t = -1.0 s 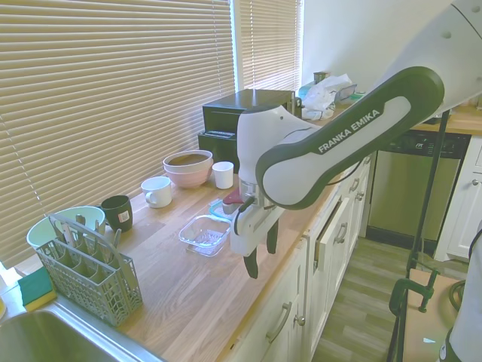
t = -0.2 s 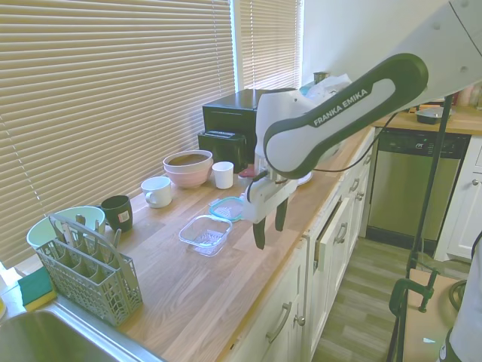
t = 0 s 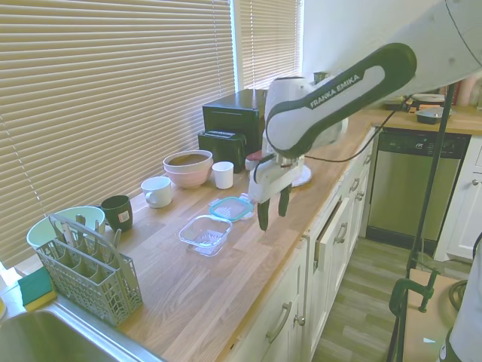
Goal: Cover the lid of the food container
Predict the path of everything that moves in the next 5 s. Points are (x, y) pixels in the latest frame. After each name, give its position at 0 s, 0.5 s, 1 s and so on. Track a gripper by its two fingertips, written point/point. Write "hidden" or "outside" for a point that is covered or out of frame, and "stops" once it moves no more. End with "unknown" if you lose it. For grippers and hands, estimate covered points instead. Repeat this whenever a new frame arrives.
robot gripper: (264, 230)/(282, 216) (257, 204)/(274, 195) (247, 197)/(262, 190) (242, 199)/(256, 193) (237, 201)/(250, 196) (235, 202)/(247, 197) (234, 202)/(246, 198) (234, 203)/(244, 199) (237, 203)/(243, 201) (238, 204)/(241, 203) (237, 197)/(240, 195)

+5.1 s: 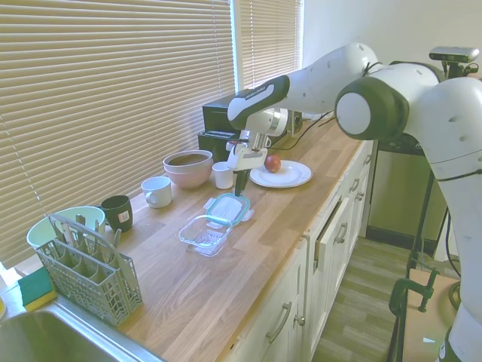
clear lid with teal rim: (228, 210) (236, 202) (235, 198) (227, 192) (217, 196) (211, 204) (209, 217) (209, 223) stops
robot gripper: (237, 195)/(240, 194) (242, 181)/(244, 180) (237, 177)/(239, 176) (225, 172)/(227, 171) (212, 179)/(214, 177) (202, 194)/(204, 192) (196, 217)/(198, 214) (194, 231)/(196, 229) (195, 240)/(197, 238) (194, 240)/(199, 234) (208, 232)/(219, 219)

